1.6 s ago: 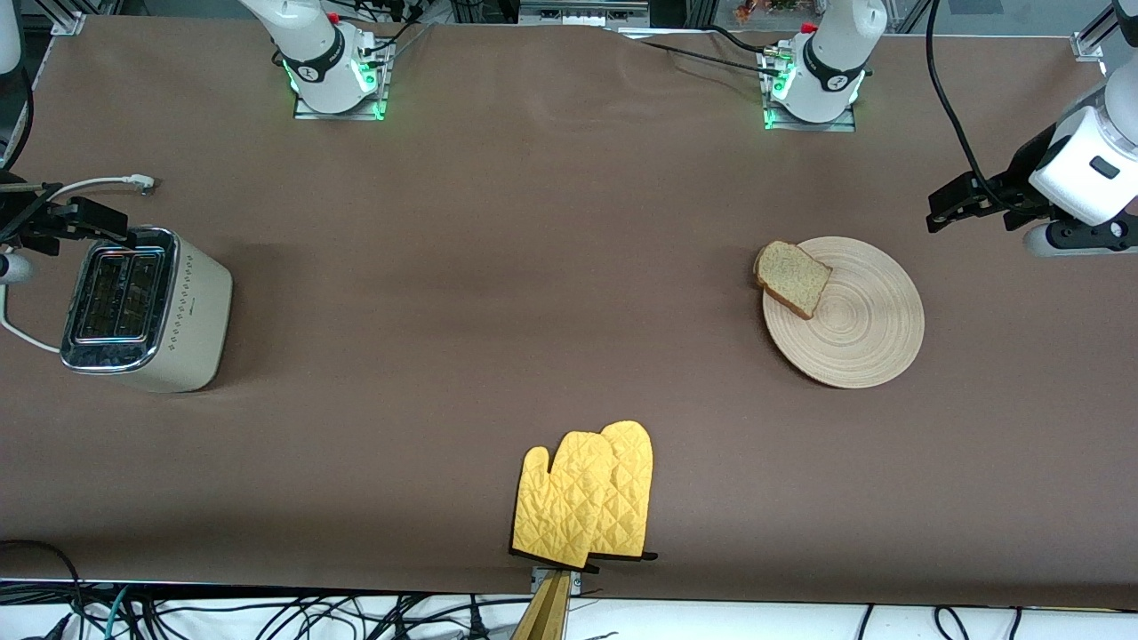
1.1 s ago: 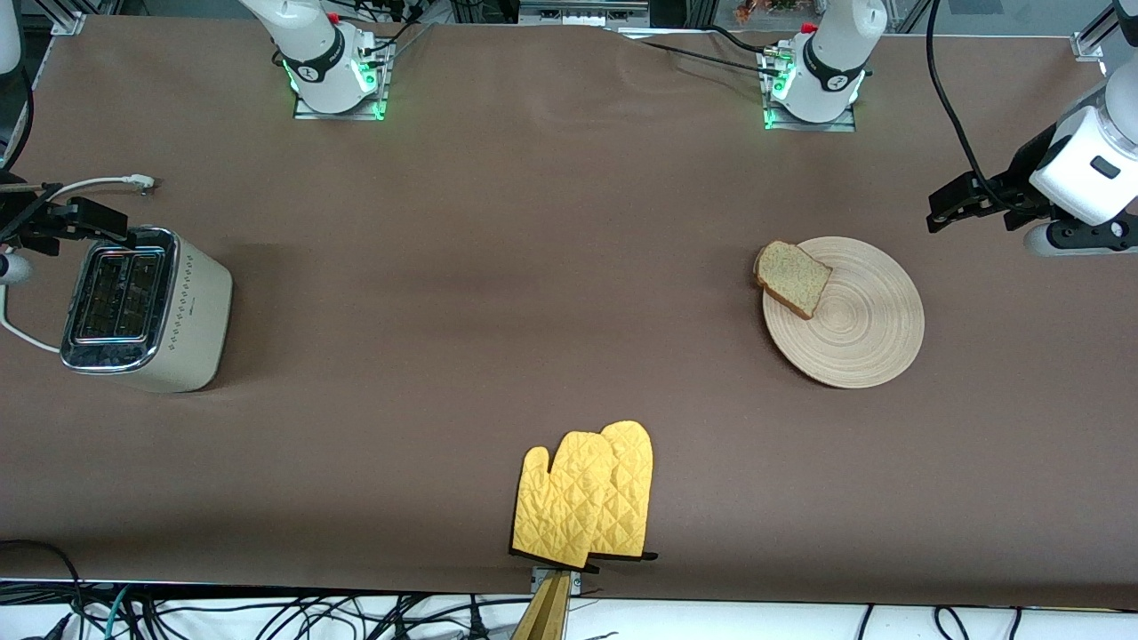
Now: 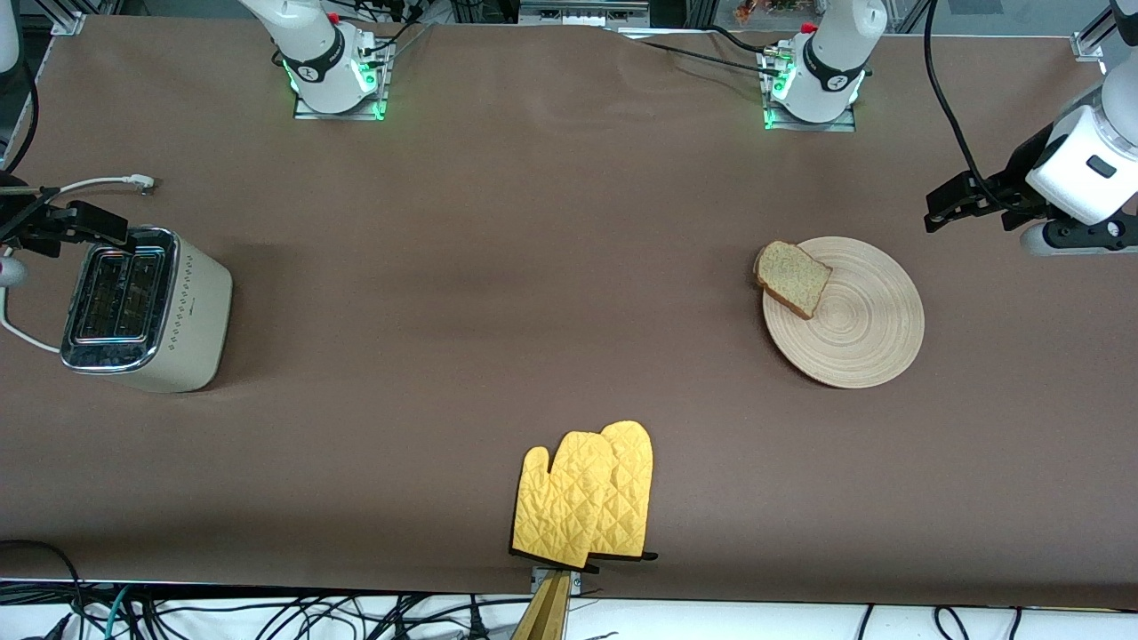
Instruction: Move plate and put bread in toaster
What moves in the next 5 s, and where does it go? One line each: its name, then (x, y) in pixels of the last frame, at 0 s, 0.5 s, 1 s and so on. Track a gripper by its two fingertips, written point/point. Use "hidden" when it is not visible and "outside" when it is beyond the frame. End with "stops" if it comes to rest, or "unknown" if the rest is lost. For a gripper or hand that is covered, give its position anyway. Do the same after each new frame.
round wooden plate: (843, 311) (843, 311) (843, 311) (843, 311) (843, 311) (843, 311) (837, 310) (828, 307) (786, 316) (721, 326) (599, 314)
slice of bread: (793, 279) (793, 279) (793, 279) (793, 279) (793, 279) (793, 279) (787, 278) (777, 277) (731, 290) (665, 301) (547, 287)
robot's left gripper: (930, 224)/(1001, 221) (920, 264)/(987, 261) (972, 279)/(1034, 280) (965, 309)/(1001, 320) (931, 319)/(954, 332) (891, 312)/(907, 325) (878, 309)/(887, 316) (871, 304)/(873, 307) (844, 311)/(845, 313) (776, 322)/(777, 323) (642, 312)/(644, 314)

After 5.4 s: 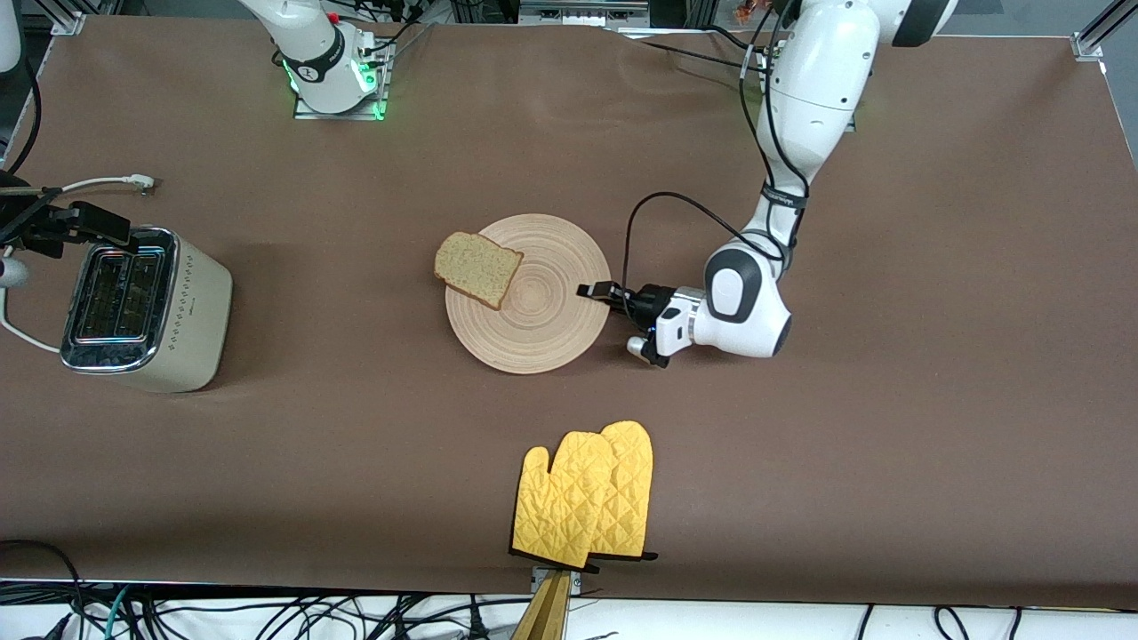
round wooden plate: (528, 293) (532, 307) (536, 314) stops
slice of bread: (478, 268) (482, 284) (487, 291) stops
robot's left gripper: (578, 289)/(581, 292) (572, 295)/(576, 297) (597, 316)/(609, 323) (671, 330)/(691, 344) (777, 311)/(809, 336) (877, 290)/(919, 316) (865, 267)/(906, 292) (925, 269)/(980, 299) (989, 236)/(1061, 257) (1002, 222)/(1075, 231) (992, 221)/(1062, 224)
robot's right gripper: (64, 251)/(133, 248) (65, 251)/(134, 248) (71, 254)/(141, 250) (75, 255)/(145, 250) (74, 255)/(144, 250) (73, 255)/(143, 250) (58, 255)/(128, 252) (77, 270)/(143, 267) (150, 252)/(202, 261) (250, 259)/(295, 275) (353, 264)/(391, 284)

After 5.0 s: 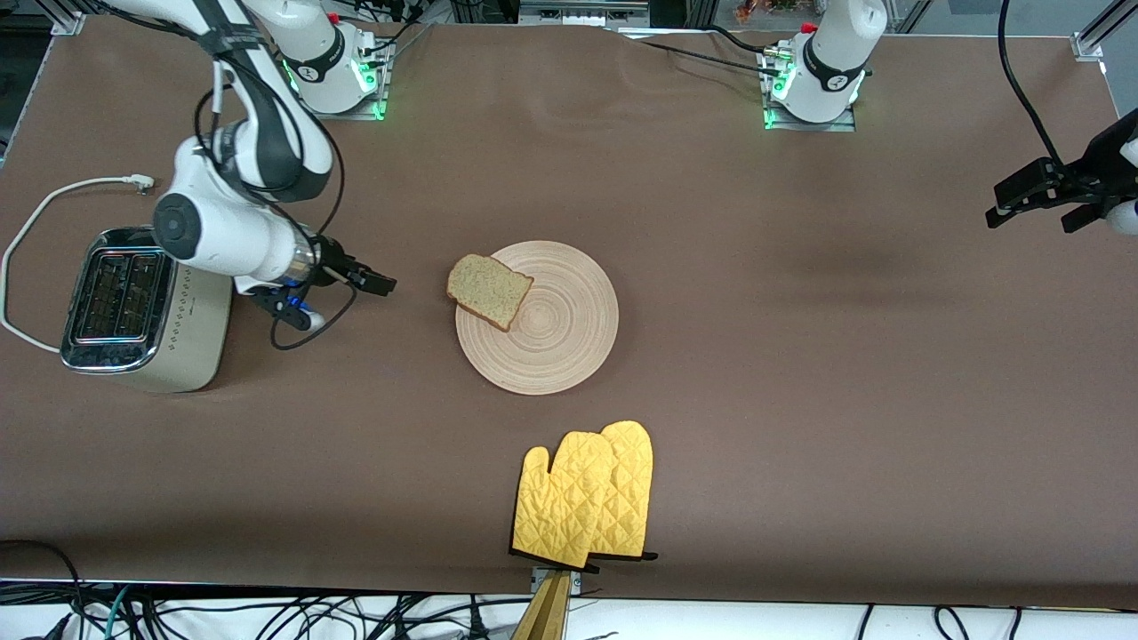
slice of bread: (489, 292) (489, 292) (489, 292) (489, 292) (494, 293) (498, 295) (498, 295) (498, 295) (498, 295) (496, 302) (475, 310)
robot's left gripper: (992, 221)/(1062, 224) (996, 222)/(1065, 224) (994, 222)/(1064, 225) (995, 226)/(1065, 227) (999, 227)/(1070, 227) (996, 229)/(1067, 229) (999, 230)/(1069, 229) (1005, 230)/(1076, 228) (1015, 230)/(1086, 227) stops
robot's right gripper: (354, 264)/(393, 285) (418, 266)/(452, 289) (447, 275)/(479, 297) (450, 274)/(481, 296) (456, 267)/(477, 281) (467, 273)/(467, 273) (456, 267)/(474, 279) (451, 263)/(476, 279) (453, 263)/(477, 278) (466, 274)/(468, 274) (458, 285)/(459, 285)

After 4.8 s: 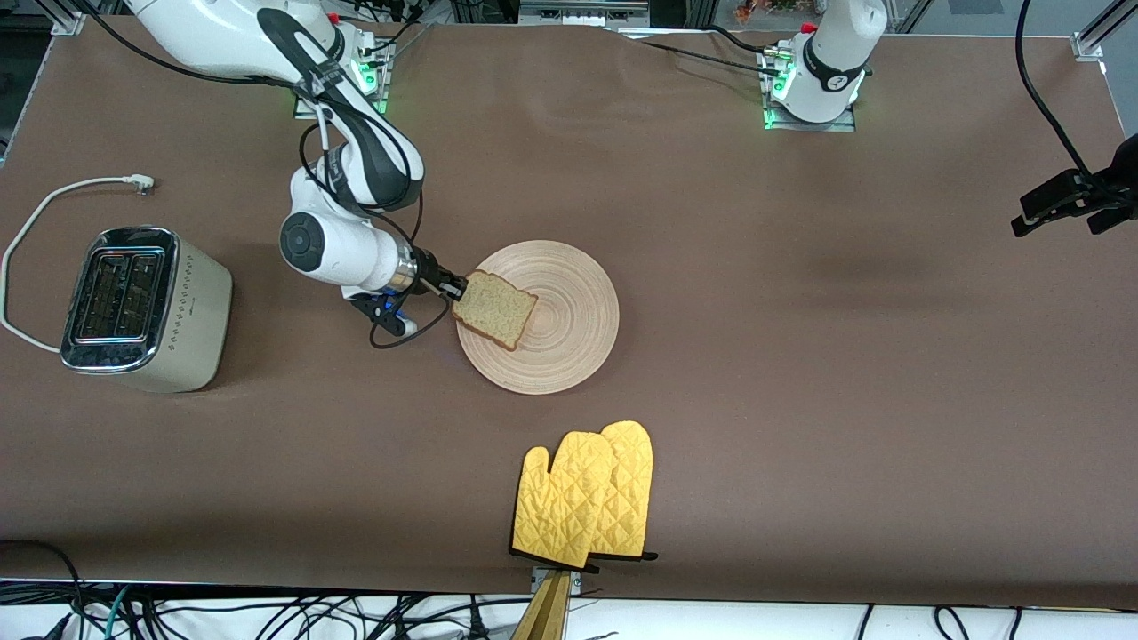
slice of bread: (494, 309) (448, 311) (370, 308) (246, 296) (150, 285) (106, 277) (61, 280) (53, 289) (55, 295) (59, 295) (64, 295)
robot's left gripper: (1018, 229)/(1088, 226) (1016, 229)/(1086, 226) (1015, 229)/(1085, 226) (1014, 230)/(1084, 227) (1012, 230)/(1082, 227) (1011, 230)/(1082, 227) (1011, 230)/(1081, 227) (1009, 230)/(1080, 228) (1005, 233)/(1075, 231) (994, 233)/(1064, 232) (994, 233)/(1064, 232)
robot's right gripper: (463, 283)/(465, 284) (440, 286)/(441, 287) (340, 283)/(341, 283) (190, 271)/(192, 271) (105, 265)/(106, 265) (52, 254)/(54, 254) outside outside outside/(1, 274) outside outside/(0, 272)

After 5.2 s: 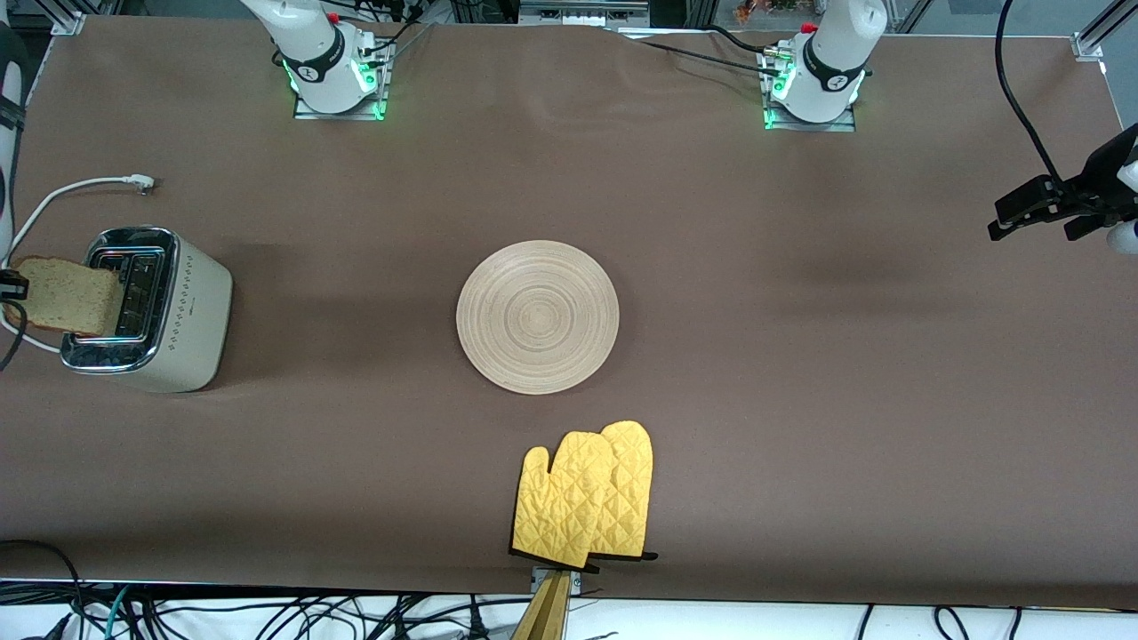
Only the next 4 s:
slice of bread: (66, 295) (79, 298) (93, 302) stops
robot's right gripper: (12, 278)/(14, 278) (67, 295)/(69, 295) (56, 305)/(94, 311) (32, 321)/(106, 327) (92, 329)/(167, 323) (146, 323)/(218, 309) (105, 306)/(188, 291) (114, 254)/(193, 245) (104, 241)/(175, 238)

